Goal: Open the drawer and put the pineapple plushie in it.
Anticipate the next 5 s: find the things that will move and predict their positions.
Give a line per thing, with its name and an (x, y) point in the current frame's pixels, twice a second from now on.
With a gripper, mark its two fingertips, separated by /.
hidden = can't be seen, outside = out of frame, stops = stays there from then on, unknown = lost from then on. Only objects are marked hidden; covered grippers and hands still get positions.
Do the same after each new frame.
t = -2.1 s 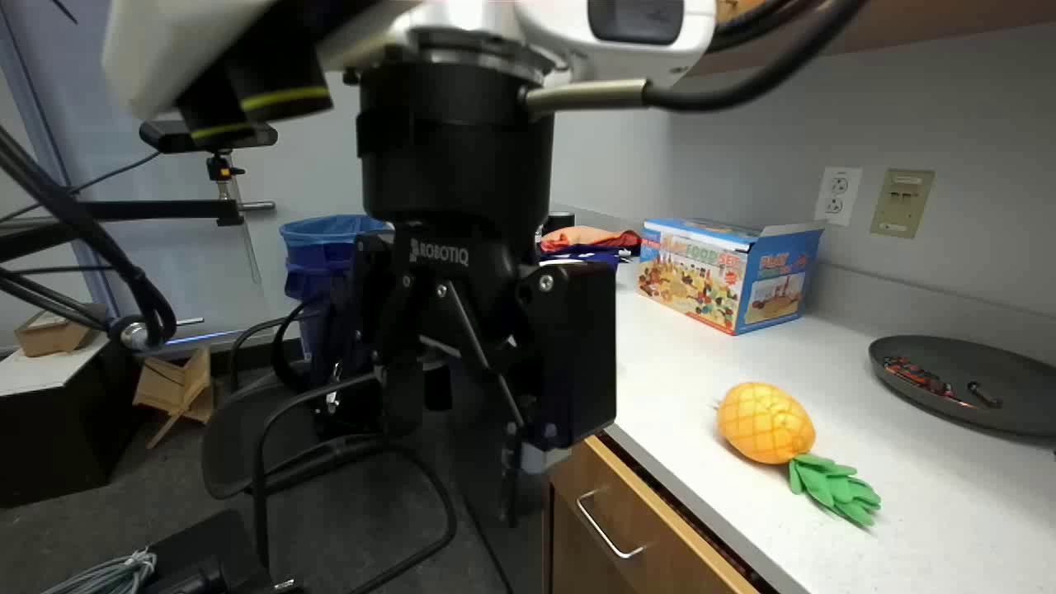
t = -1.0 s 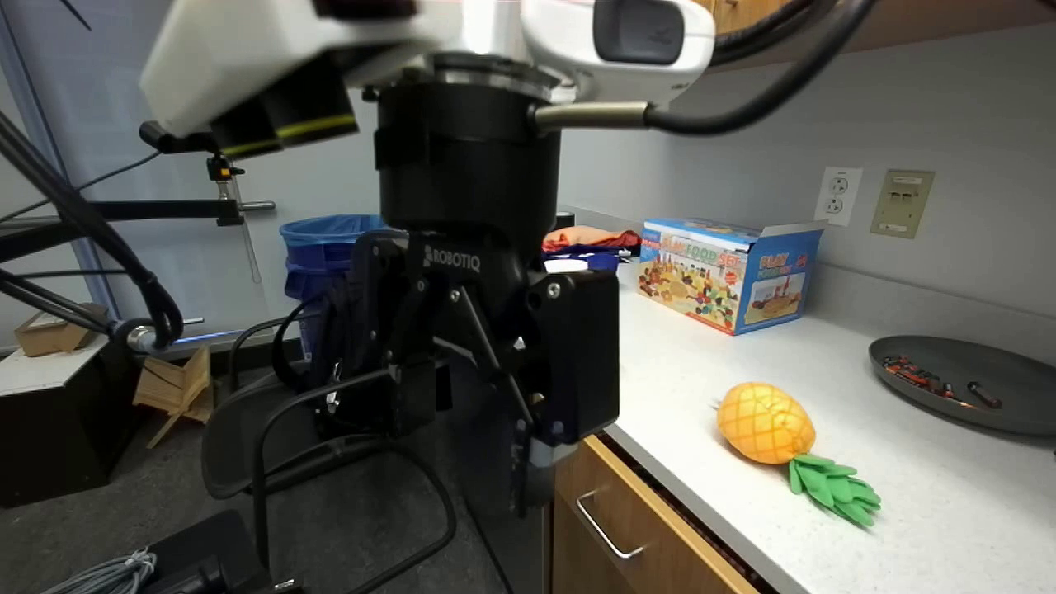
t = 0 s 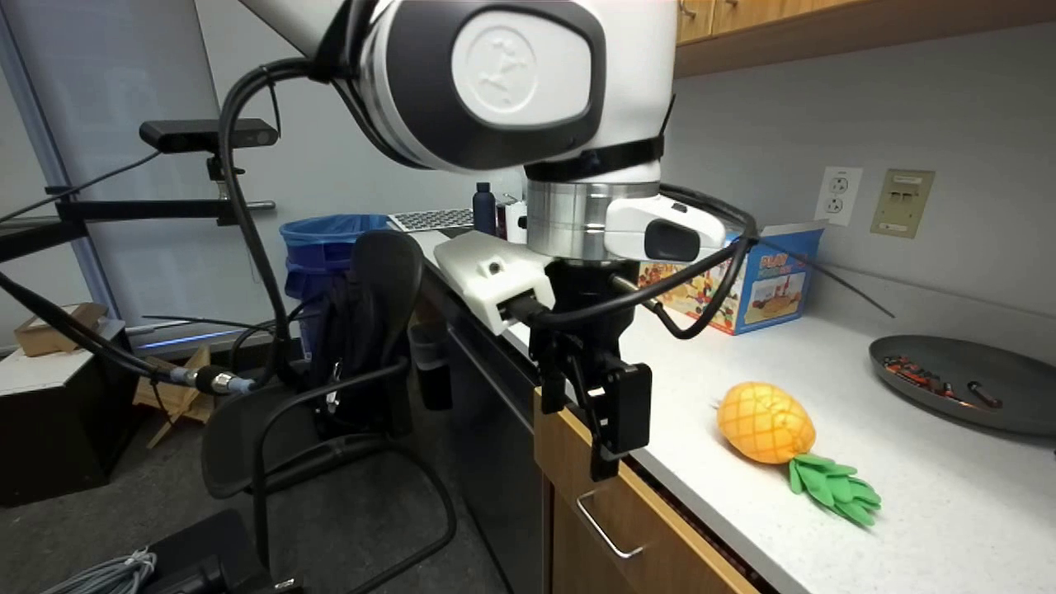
gripper: (605, 475)/(556, 415) (603, 496)/(580, 436) (588, 536)/(583, 471) (583, 543)/(584, 480) (575, 557)/(578, 493) outside/(570, 538) outside/(586, 545) outside/(591, 542) outside/(602, 537) (579, 592)/(604, 524) outside/(609, 530)

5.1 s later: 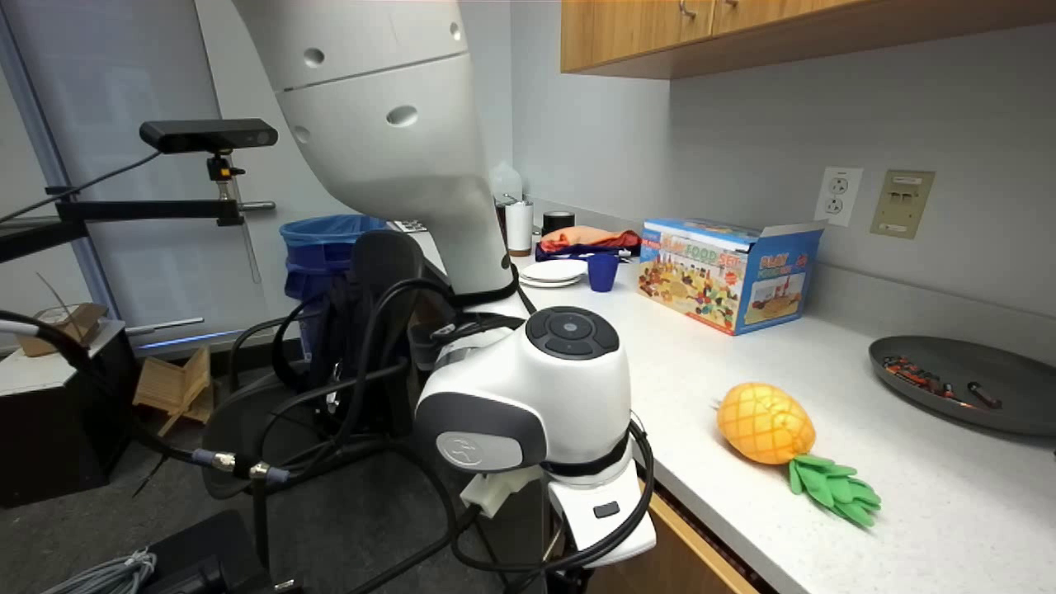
gripper: outside/(608, 534) outside/(606, 540) outside/(570, 555) outside outside outside/(599, 576) outside/(647, 517) (656, 528)/(675, 452) (621, 516)/(645, 448) (608, 541)/(638, 473) (617, 554)/(644, 488)

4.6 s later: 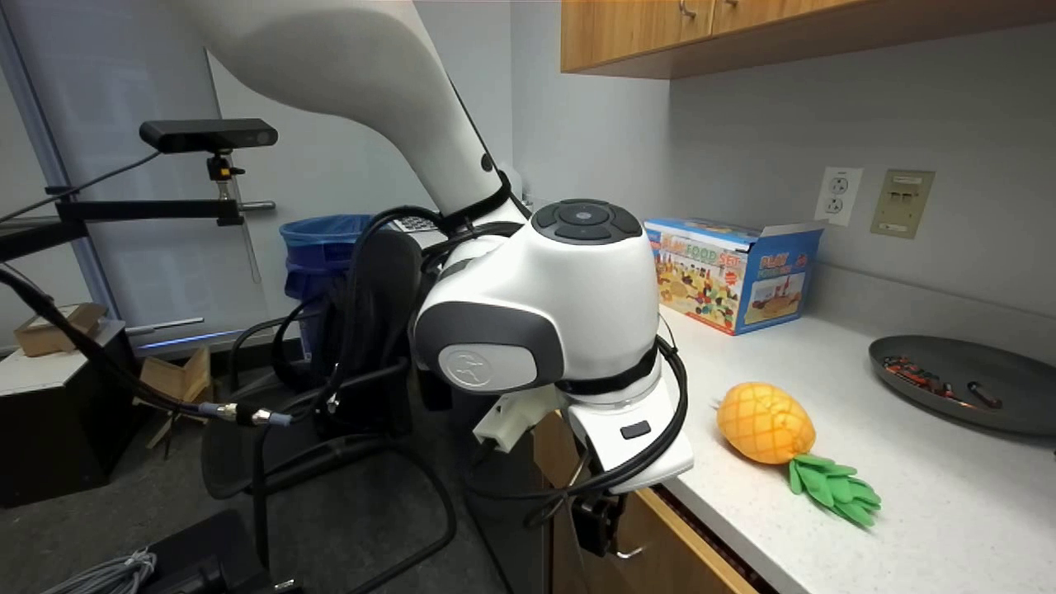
wooden drawer with metal handle: (635, 516) (635, 516) (635, 516) (630, 518) (622, 520) (599, 523) (568, 527) (558, 529) stops
gripper: (608, 545)/(638, 477) (620, 556)/(646, 490) (622, 557)/(650, 492) (615, 558)/(648, 494) (595, 570)/(633, 509) (555, 587)/(599, 525) outside/(537, 553) outside/(506, 575) outside/(459, 569) (478, 567)/(503, 504) (478, 568)/(502, 505)

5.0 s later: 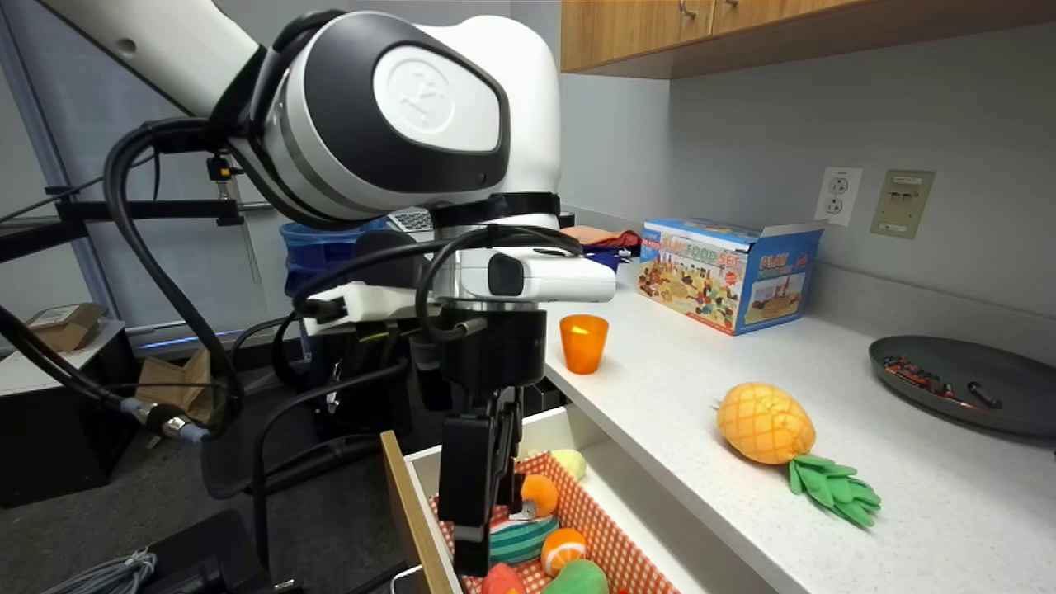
pineapple plushie: (787, 445) (787, 445) (787, 445) (787, 445) (787, 445) (787, 445) (787, 445) (788, 446) (782, 445) (729, 443) (610, 462)
gripper: (478, 568)/(502, 505) (545, 557)/(548, 487) (717, 488)/(658, 423) (761, 428)/(690, 380) (762, 435)/(691, 387) (806, 419)/(726, 378) (798, 391)/(723, 358) (812, 423)/(737, 387) (800, 428)/(753, 404) (727, 420)/(713, 411) (612, 439)/(603, 430)

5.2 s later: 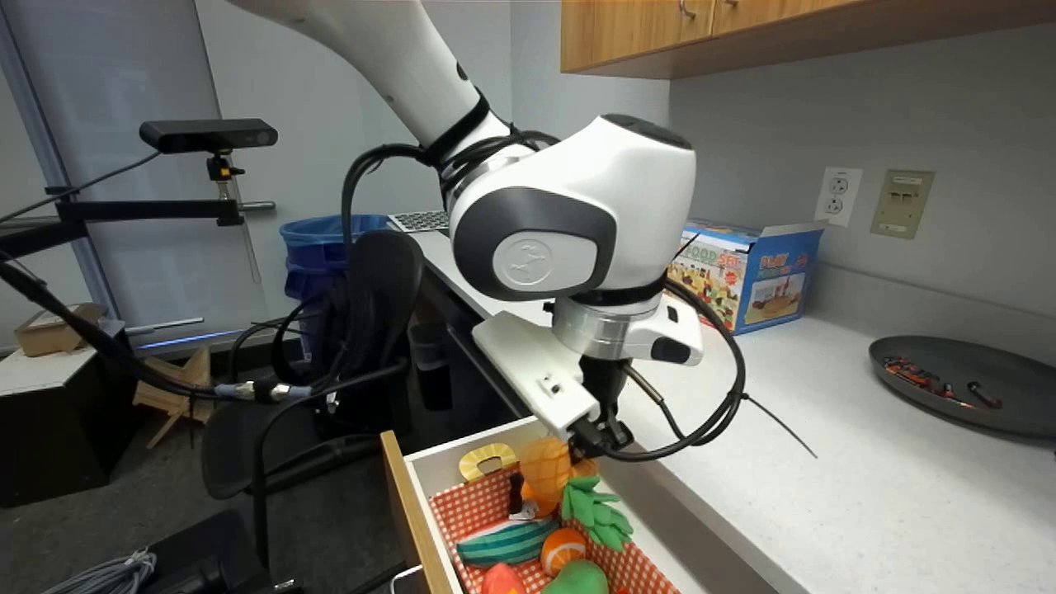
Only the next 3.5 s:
pineapple plushie: (568, 487) (541, 538) (561, 559) (555, 560) (549, 561) stops
gripper: (573, 462)/(565, 453) (549, 517)/(542, 506) (579, 535)/(567, 519) (612, 531)/(569, 485) (636, 453)/(579, 407) (624, 408)/(570, 366) (582, 406)/(533, 364) (580, 406)/(532, 364)

